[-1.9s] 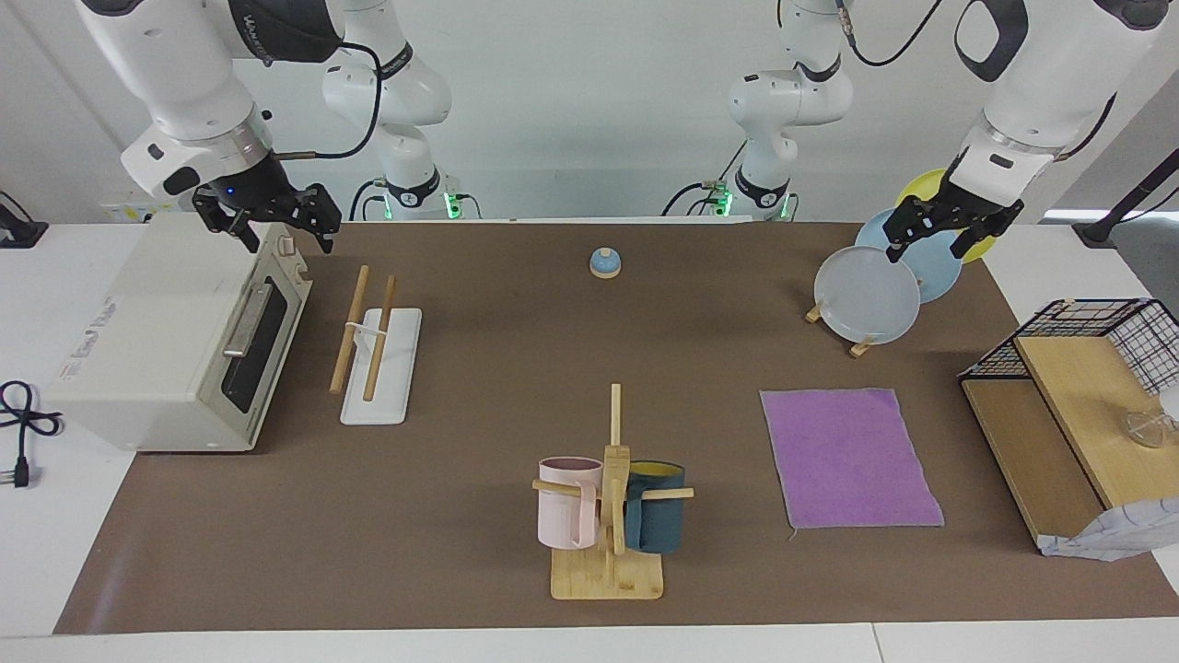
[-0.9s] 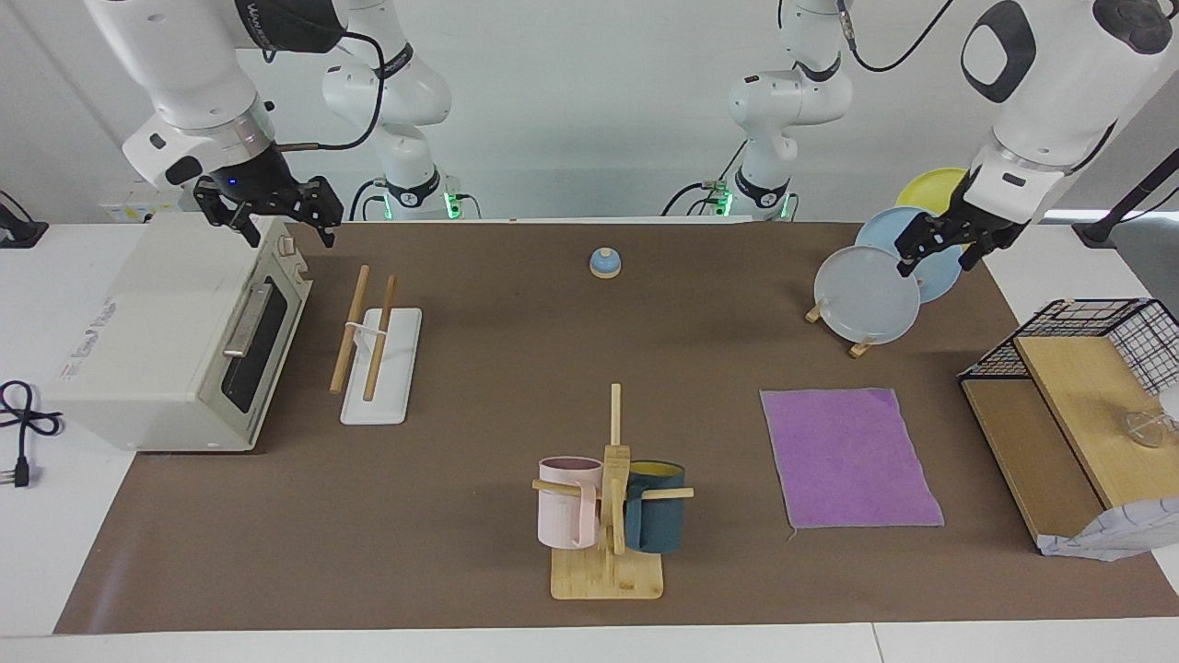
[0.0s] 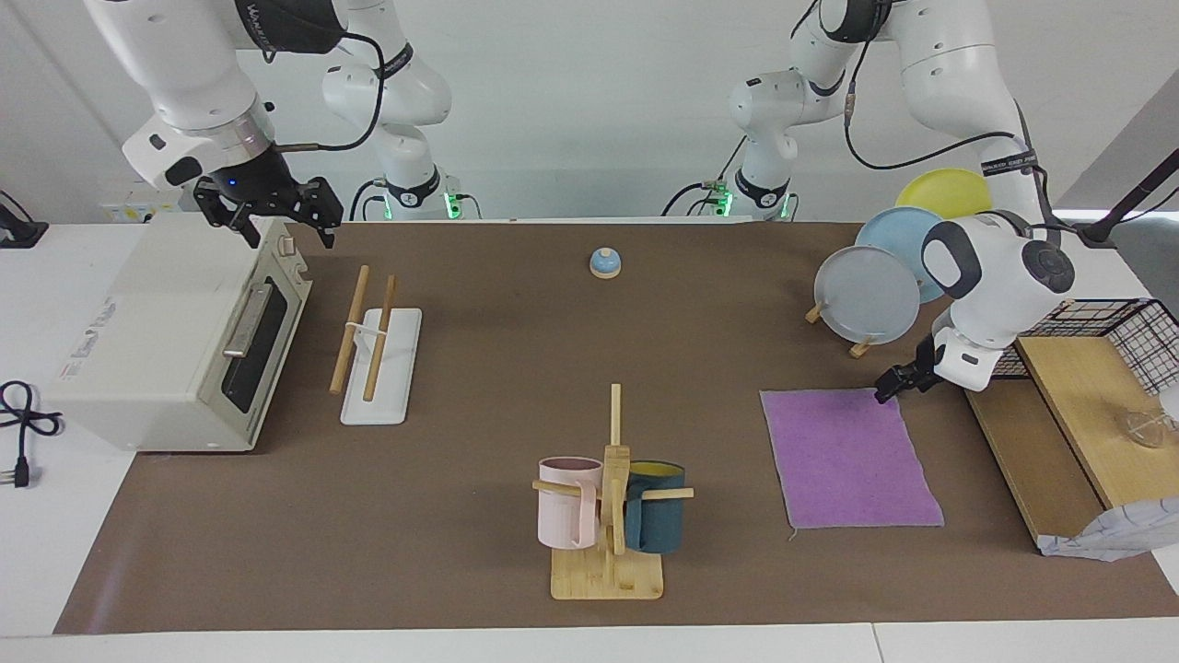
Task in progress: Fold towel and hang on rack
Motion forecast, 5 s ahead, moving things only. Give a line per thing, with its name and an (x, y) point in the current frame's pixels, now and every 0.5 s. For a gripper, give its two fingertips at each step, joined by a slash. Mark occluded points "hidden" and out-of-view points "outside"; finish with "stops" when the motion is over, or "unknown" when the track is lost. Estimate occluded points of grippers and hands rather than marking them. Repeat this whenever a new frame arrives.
purple and grey towel: (849, 457) (849, 457) (849, 457) (849, 457) (849, 457) (848, 458) (809, 452) stops
robot's left gripper: (883, 400)/(923, 389) (878, 403)/(905, 395) (885, 400)/(893, 398) (887, 399)/(888, 399) (885, 400)/(886, 400) (782, 390)/(783, 390) (759, 389)/(782, 392) (785, 384)/(839, 387) (821, 398)/(868, 403) (801, 408)/(844, 412) (794, 409)/(828, 412)

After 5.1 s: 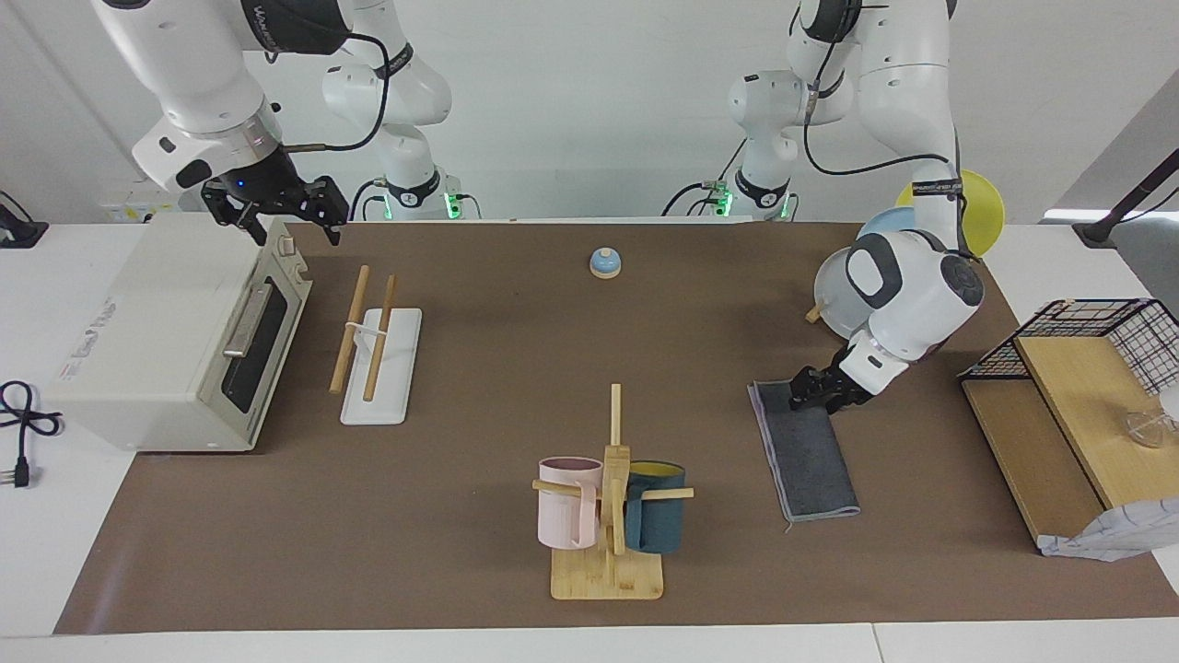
purple and grey towel: (803, 451) (803, 451) (805, 449) (805, 430) (761, 362) (721, 313) (647, 292) (608, 285) stops
robot's left gripper: (794, 409)/(827, 412) (801, 411)/(818, 412) (807, 409)/(810, 409) (821, 391)/(823, 390) (781, 352)/(782, 349) (731, 285)/(730, 282) (653, 268)/(652, 265) (623, 262)/(622, 260) (615, 260)/(613, 258) stops
robot's right gripper: (265, 239)/(333, 239) (266, 239)/(334, 239) (266, 239)/(334, 239) (266, 239)/(334, 239) (270, 239)/(338, 238) (323, 249)/(387, 239) (449, 259)/(496, 263) (513, 235)/(519, 266) (572, 223)/(577, 259) stops

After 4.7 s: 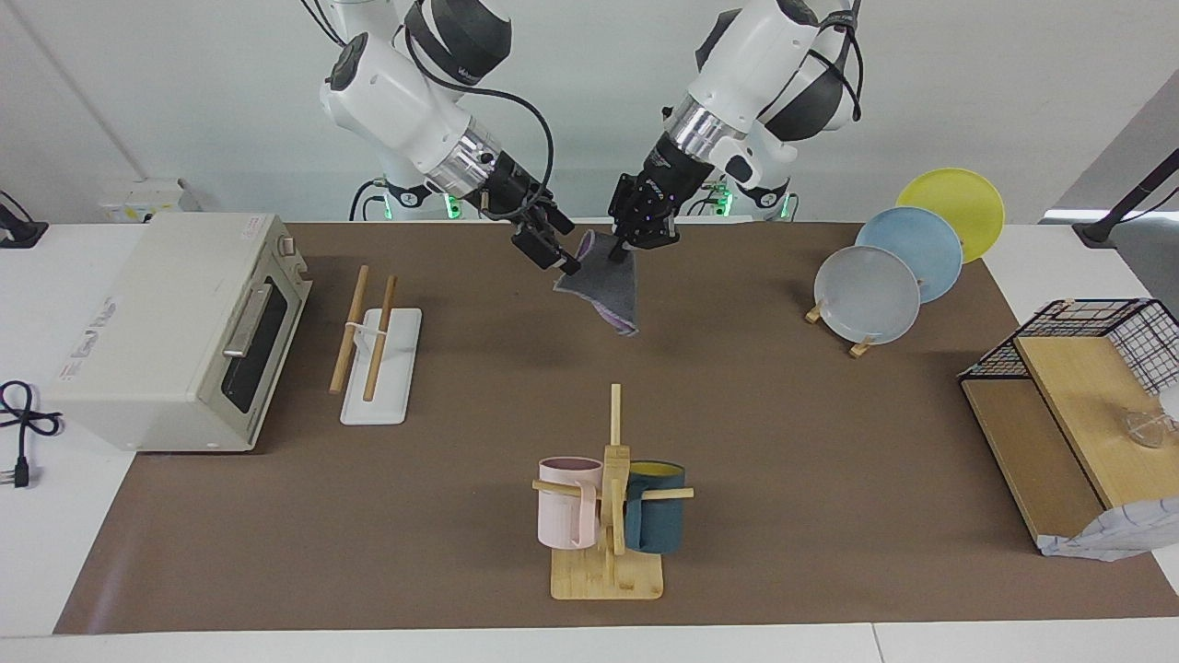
purple and grey towel: (602, 282) (602, 283) (610, 282) (613, 282) (598, 296) (565, 308) (523, 316) (523, 315) (452, 331) (442, 333) (377, 355)
robot's left gripper: (615, 259)/(613, 256) (614, 259)/(612, 256) (614, 259)/(612, 256) (614, 259)/(613, 256) (620, 266)/(610, 249) (634, 271)/(607, 230) (634, 272)/(608, 230) (704, 301)/(679, 260) (810, 320)/(801, 284) (875, 313)/(895, 291) (893, 278)/(942, 267)
robot's right gripper: (571, 233)/(577, 270) (579, 231)/(588, 264) (593, 246)/(598, 256) (594, 250)/(595, 250) (594, 250)/(594, 251) (577, 245)/(577, 245) (528, 253)/(529, 253) (496, 258)/(497, 258) (446, 270)/(447, 270) (389, 278)/(390, 277) (311, 308)/(312, 307)

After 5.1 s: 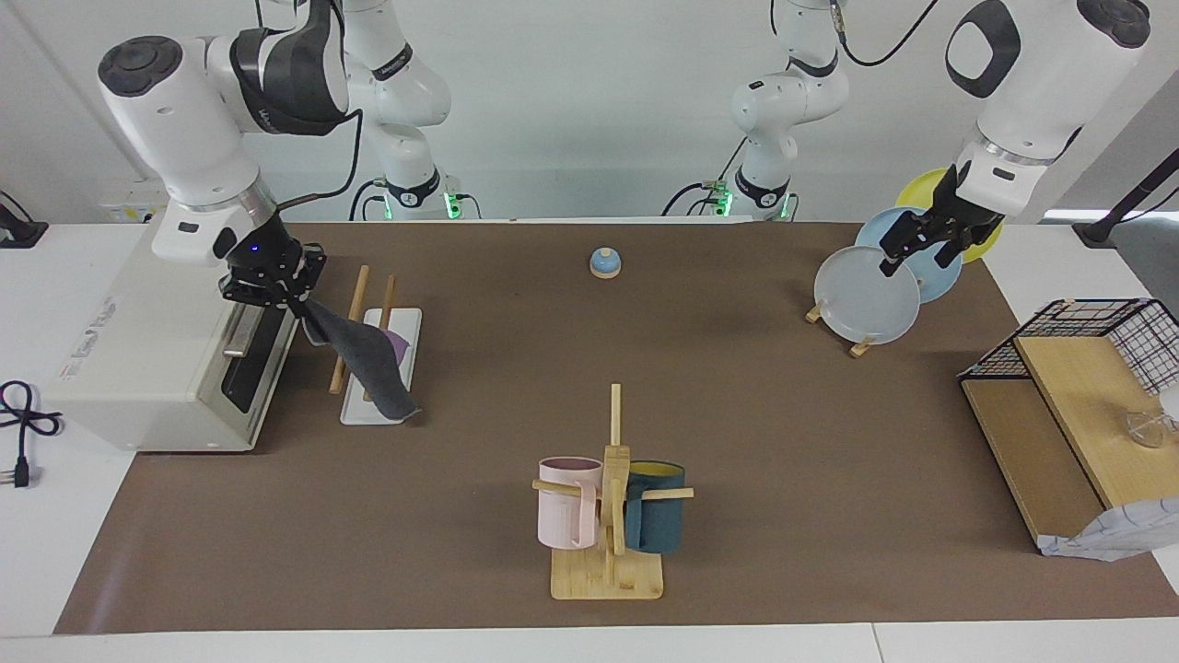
robot's left gripper: (891, 274)/(941, 265) (889, 250)/(945, 246) (922, 240)/(982, 234) (922, 240)/(982, 235) (907, 240)/(968, 237) (907, 240)/(969, 237) (909, 240)/(970, 236) (914, 233)/(976, 229) (923, 207)/(987, 203) (925, 194)/(990, 190) (900, 243)/(961, 240)
robot's right gripper: (302, 312)/(304, 311) (282, 322)/(283, 322) (275, 325)/(276, 324) (292, 335)/(293, 334) (276, 341)/(310, 322) (250, 340)/(306, 312) (226, 332)/(287, 303) (207, 279)/(277, 254) (240, 240)/(308, 236) stops

